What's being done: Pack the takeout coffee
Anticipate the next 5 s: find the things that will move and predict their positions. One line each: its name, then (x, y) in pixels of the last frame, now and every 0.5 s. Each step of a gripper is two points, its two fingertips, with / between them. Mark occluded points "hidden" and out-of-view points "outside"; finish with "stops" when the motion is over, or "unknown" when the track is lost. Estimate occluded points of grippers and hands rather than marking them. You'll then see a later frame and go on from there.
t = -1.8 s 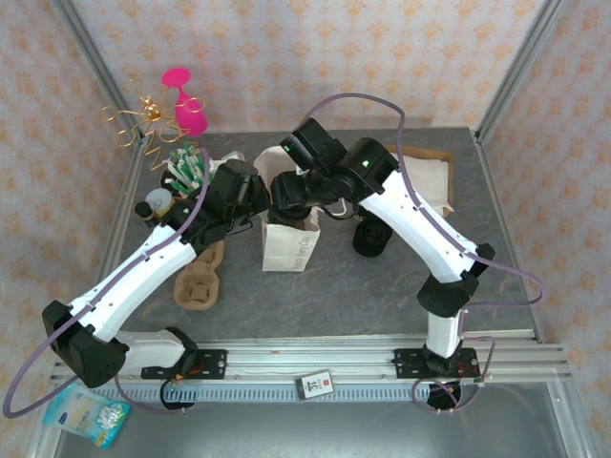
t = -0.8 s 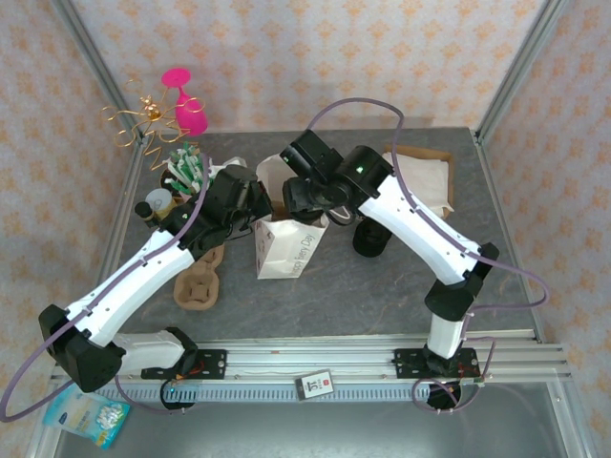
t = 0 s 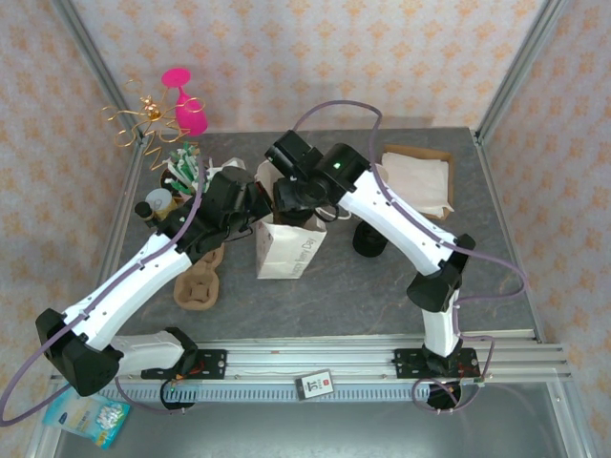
white paper bag: (286, 222) (285, 222) (287, 225) (286, 226) (284, 225) (283, 224) (280, 224) (276, 224) (272, 225) stops
black-lidded coffee cup: (295, 218) (295, 220) (293, 225) (293, 229) hidden hidden hidden hidden (272, 239) stops
robot's left gripper: (264, 196)/(265, 196) (265, 197)/(265, 196) (265, 200)/(265, 199) (263, 201)/(264, 200) (261, 200)/(262, 200) (259, 200)/(260, 200) (252, 205)/(262, 200) (234, 208)/(259, 196) (200, 188)/(235, 173) (171, 174)/(200, 163) (193, 170)/(206, 167)
robot's right gripper: (285, 199)/(308, 195) (285, 206)/(307, 203) (283, 214)/(304, 211) (287, 220)/(305, 217) (284, 213)/(305, 210) (282, 206)/(305, 203) (279, 201)/(306, 198) (281, 190)/(312, 188) (324, 152)/(356, 157) (304, 153)/(331, 154) (300, 157)/(327, 158)

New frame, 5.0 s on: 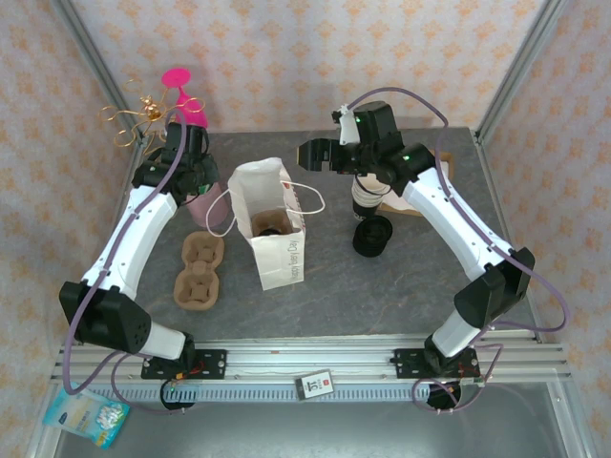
white wrapped straw: hidden hidden hidden hidden (195, 148) (243, 142) (239, 150) (235, 158) (231, 171) (241, 163) (248, 191)
robot's left gripper: (193, 170)/(206, 167) (193, 164)/(202, 162) (200, 164)/(205, 163) (201, 164)/(202, 164) (180, 114)/(181, 114) (216, 110)/(217, 109) (238, 147)/(239, 147) (218, 129)/(219, 129) (227, 140)/(228, 140) (214, 119)/(215, 119) (244, 159)/(246, 159)
robot's right gripper: (300, 157)/(327, 158) (300, 157)/(328, 158) (301, 159)/(330, 160) (304, 159)/(334, 160) (326, 143)/(355, 149) (350, 136)/(379, 146) (358, 139)/(386, 151) stops

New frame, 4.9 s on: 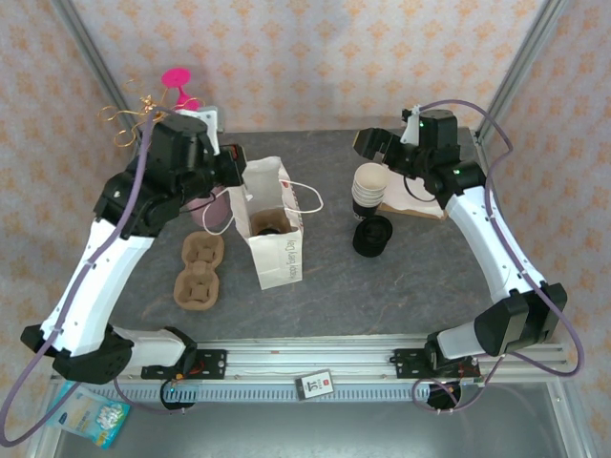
white wrapped straw: (243, 184) (270, 217) (281, 230) stops
white paper napkin: (416, 184) (416, 184) (416, 184) (416, 184) (416, 183) (433, 168) (404, 135) (348, 130) (340, 127) (340, 116) (339, 127)
robot's left gripper: (239, 154)/(240, 153) (240, 155)/(254, 154) (257, 147)/(272, 147) (262, 144)/(279, 144) (262, 144)/(280, 144) (255, 137)/(277, 138) (244, 129)/(274, 138) (297, 141)/(323, 171) (311, 144)/(328, 163) (307, 133)/(309, 134) (292, 135)/(293, 136)
robot's right gripper: (358, 142)/(386, 153) (392, 151)/(418, 170) (431, 200)/(449, 228) (414, 199)/(419, 218) (420, 202)/(421, 208) (438, 173)/(438, 173) (425, 106)/(425, 106) (344, 123)/(344, 123) (333, 122)/(333, 122) (343, 123)/(351, 121) (415, 91)/(435, 89)

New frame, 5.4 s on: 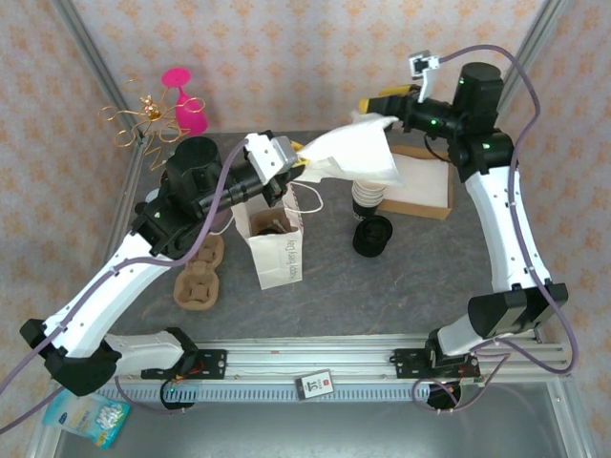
white paper napkin: (349, 152) (332, 161) (318, 166) (314, 157) (316, 153) (309, 153) (309, 143) (278, 148) (257, 155) (255, 165) (261, 176)
robot's left gripper: (308, 151)/(308, 152) (308, 137)/(309, 139) (313, 128)/(313, 129) (314, 124)/(315, 124) (314, 126)/(315, 127) (316, 129)/(316, 130) (296, 120)/(313, 132) (197, 151)/(229, 145) (208, 194)/(230, 187) (223, 195)/(229, 193) (224, 194)/(225, 194)
robot's right gripper: (362, 103)/(381, 95) (353, 162)/(362, 135) (320, 192)/(327, 156) (305, 184)/(322, 139) (308, 154)/(334, 114) (307, 153)/(314, 136) (314, 142)/(314, 142) (308, 135)/(308, 135) (267, 165)/(268, 165) (272, 174)/(272, 174) (281, 180)/(281, 180)

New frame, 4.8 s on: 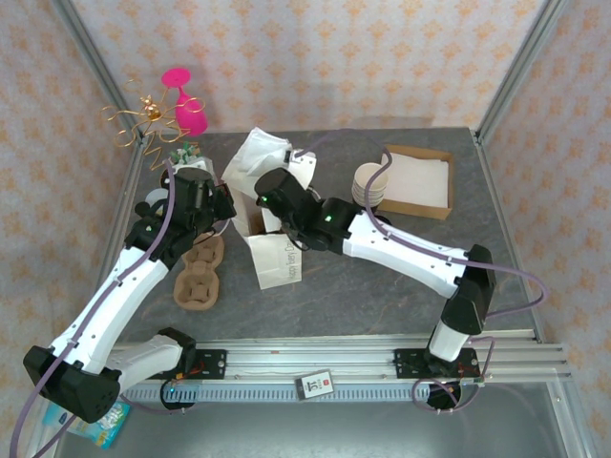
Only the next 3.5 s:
white paper napkin: (260, 172) (259, 183) (257, 197) (259, 204) (264, 208) stops
robot's left gripper: (225, 194)/(226, 194) (222, 194)/(223, 194) (223, 194)/(224, 194) (225, 194)/(226, 193) (224, 193)/(229, 191) (196, 172)/(225, 161) (133, 247)/(165, 223) (163, 231)/(197, 220)
robot's right gripper: (277, 178)/(277, 178) (276, 183)/(279, 184) (249, 184)/(284, 183) (249, 156)/(271, 155) (260, 189)/(270, 187) (286, 137)/(323, 138) (452, 205)/(481, 228) (423, 208)/(454, 220)

